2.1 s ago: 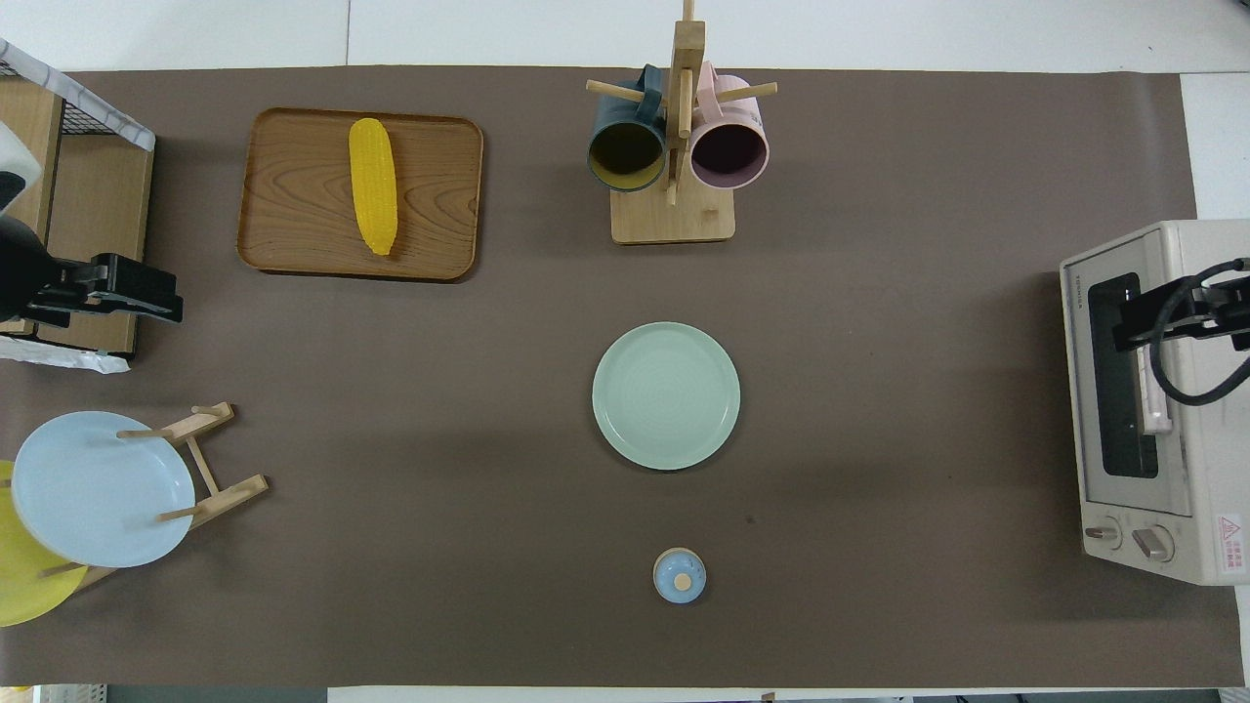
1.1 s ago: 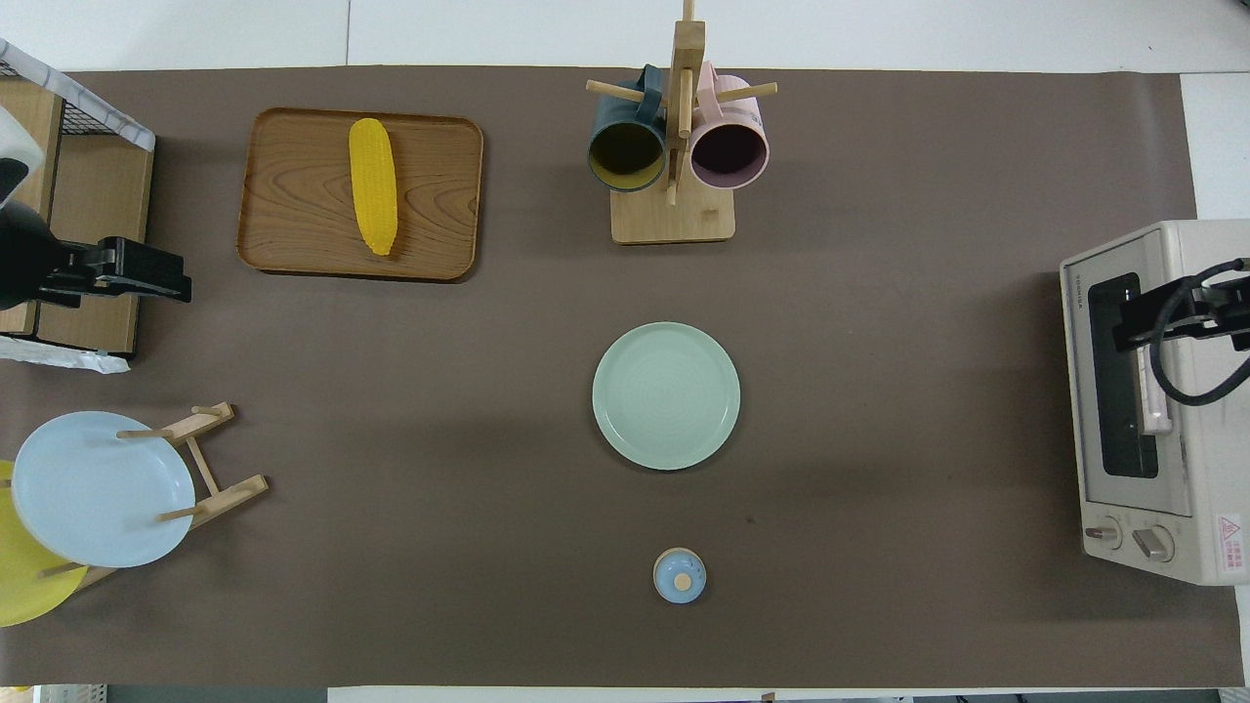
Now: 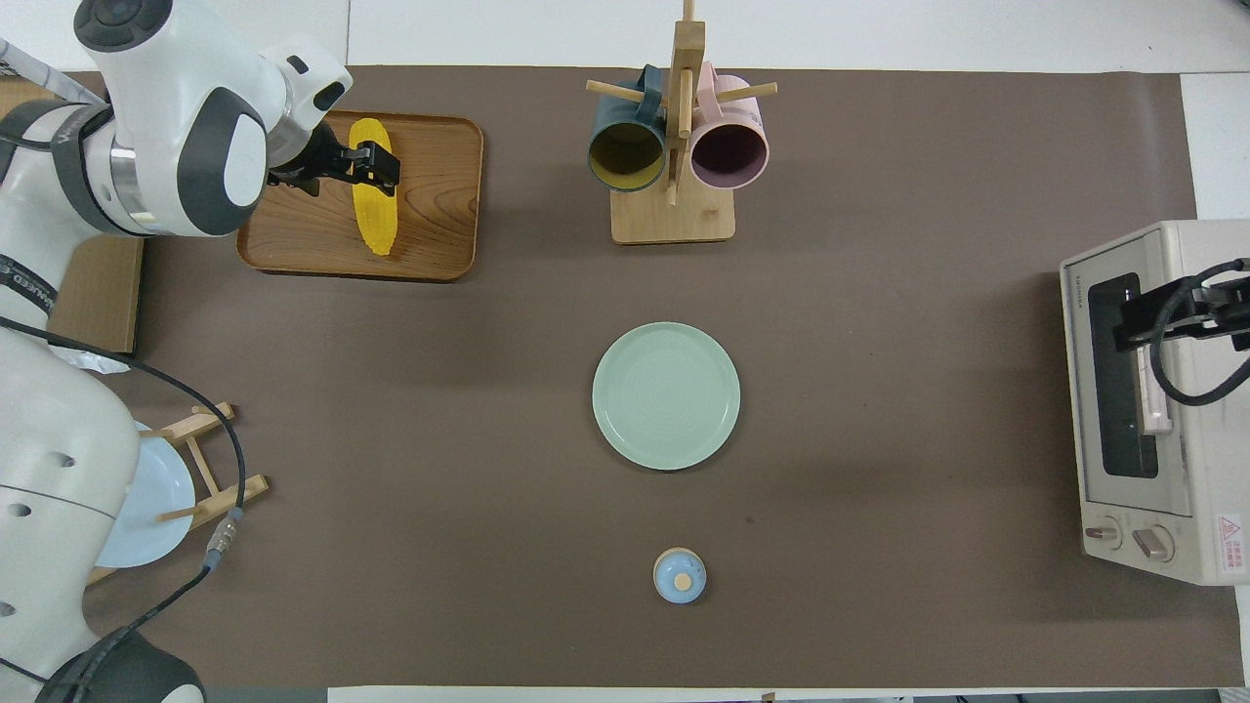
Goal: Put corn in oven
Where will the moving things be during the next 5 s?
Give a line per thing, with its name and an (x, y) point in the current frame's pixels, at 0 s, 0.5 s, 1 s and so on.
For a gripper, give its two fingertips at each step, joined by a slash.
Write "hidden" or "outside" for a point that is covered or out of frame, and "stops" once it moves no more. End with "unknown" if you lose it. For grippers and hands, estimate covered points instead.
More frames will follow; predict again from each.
yellow corn cob: (373, 186) (373, 186) (368, 183) (379, 189) (466, 288) (636, 424) (668, 419) (669, 406) (664, 398) stops
toaster oven door: (1127, 371) (1127, 371) (1127, 371) (1127, 371) (1127, 371) (1127, 371) (1127, 371) (1123, 371) (1100, 372) (1065, 375) (1035, 379)
robot's left gripper: (385, 184)/(315, 184) (398, 176)/(333, 178) (389, 176)/(351, 177) (384, 158)/(344, 162) (496, 282)/(450, 285) (659, 403)/(616, 406) (689, 400)/(649, 401) (692, 392)/(650, 394) (687, 358)/(617, 365) (580, 286)/(499, 297) (337, 210)/(249, 226)
robot's right gripper: (1234, 338)/(1124, 339) (1234, 338)/(1124, 339) (1220, 344)/(1133, 345) (1139, 361)/(1136, 361) (1123, 364)/(1122, 364) (1149, 366)/(1149, 366) (1158, 372)/(1157, 372) (1156, 373)/(1156, 373) (1103, 373)/(1103, 373) (1030, 371)/(1029, 371) (968, 369)/(967, 369)

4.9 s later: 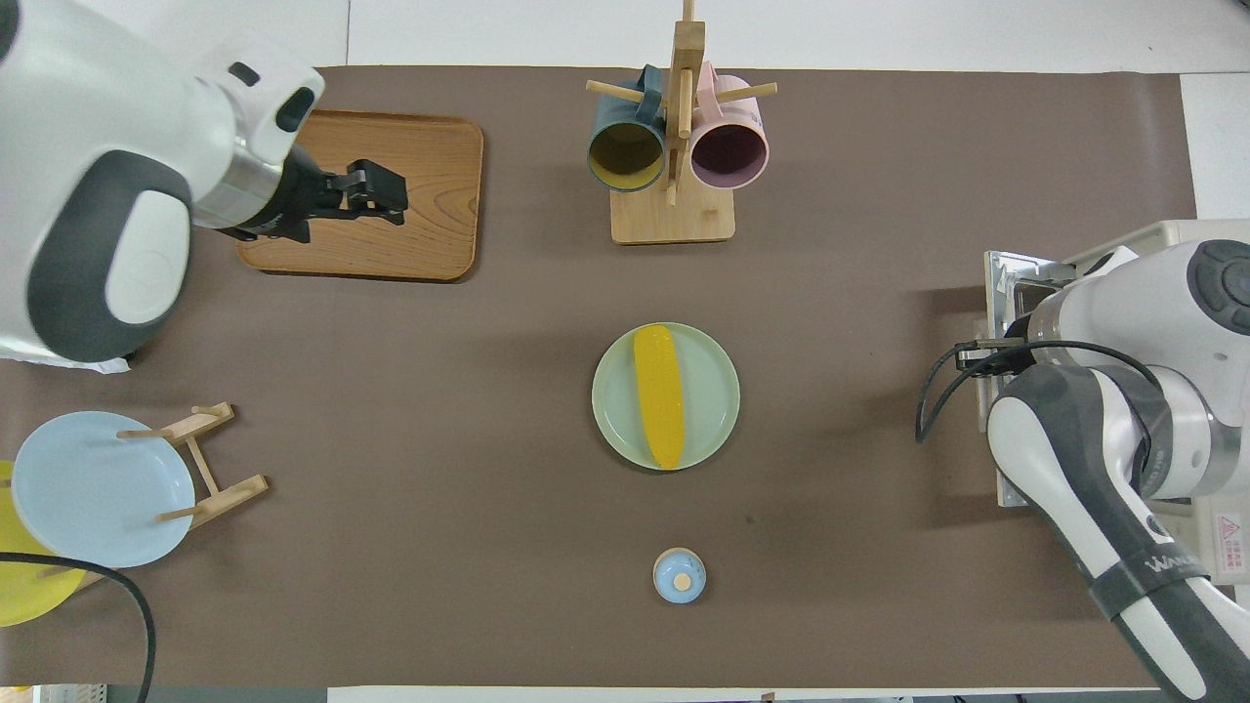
yellow corn cob: (660, 396) (660, 396) (660, 396) (660, 396) (660, 396) (660, 396) hidden (660, 396) (660, 396) (675, 392) (753, 375)
light green plate: (666, 396) (666, 396) (666, 396) (666, 396) (666, 396) (666, 396) (666, 396) (666, 396) (666, 396) (681, 392) (758, 377)
toaster oven door: (1039, 379) (1022, 381) stops
robot's left gripper: (388, 209)/(302, 227) (222, 247)/(126, 255) (207, 300)/(107, 306) (172, 312)/(69, 321) (167, 311)/(63, 319) (156, 310)/(49, 314) stops
robot's right gripper: (975, 368)/(974, 368) (947, 370)/(946, 370) (924, 366)/(923, 366) (875, 343)/(865, 342) (902, 337)/(831, 339) (784, 369)/(703, 374) (635, 394)/(558, 398) (610, 405)/(557, 415) (619, 419)/(576, 429) (614, 422)/(609, 424) (682, 394)/(680, 396)

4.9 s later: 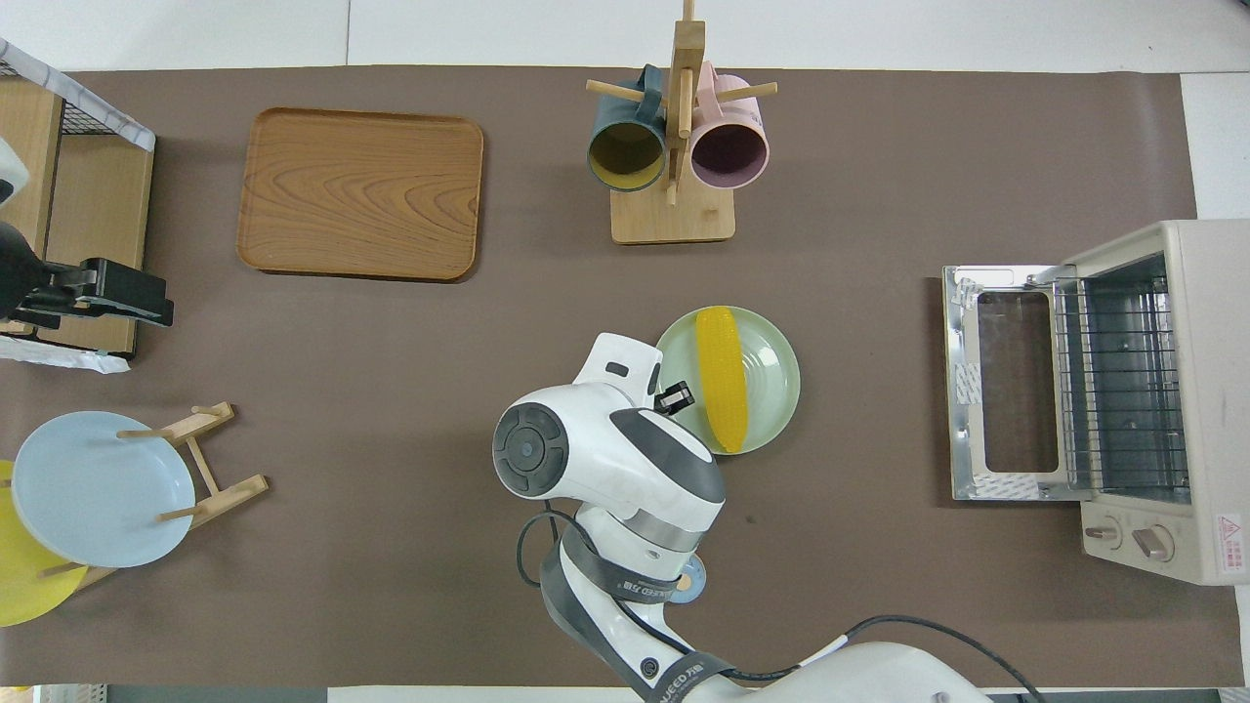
yellow corn cob: (721, 377) (868, 369) (961, 363) hidden hidden hidden hidden hidden (1119, 381) stops
light green plate: (725, 379) (876, 372) (971, 367) hidden (1120, 381) (1111, 381) (1112, 384) hidden (1117, 389) stops
robot's right gripper: (664, 407)/(662, 408) (806, 353)/(804, 354) (924, 405)/(921, 405) (1032, 405)/(1029, 406) (1052, 400)/(1049, 401) (1058, 399)/(1040, 403) (1049, 396)/(1031, 400) (979, 406)/(978, 406) (928, 427)/(927, 427) (925, 438)/(924, 438) (935, 443)/(934, 443)

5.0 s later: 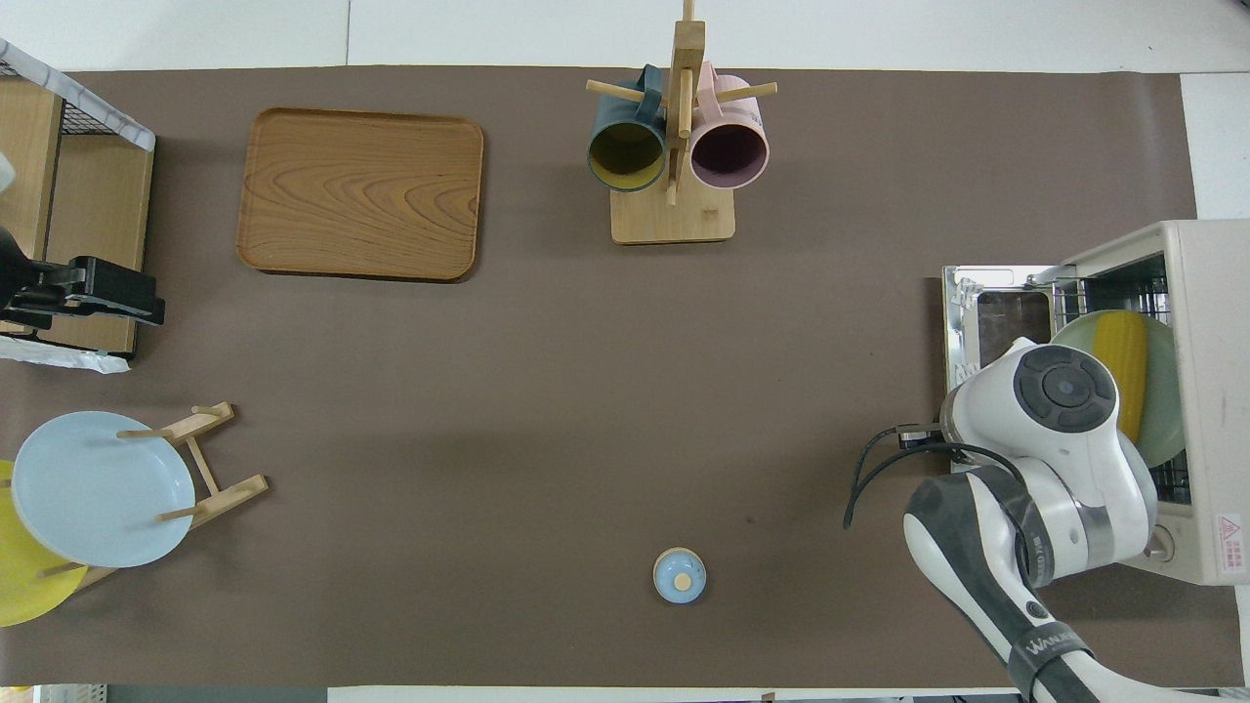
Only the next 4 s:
light green plate: (1117, 389) (1123, 387) hidden hidden (1172, 387) stops
toaster oven door: (1014, 383) (1026, 379) (1060, 374) (1103, 372) (1127, 371) stops
robot's right gripper: (935, 443)/(934, 443) (958, 438)/(958, 438) (1039, 418)/(1038, 418) (1161, 409)/(1160, 409) (1164, 376)/(1162, 376) (1169, 352)/(1100, 362) (1188, 348)/(1079, 364) (1205, 346)/(1093, 356) (1207, 345)/(1095, 354)

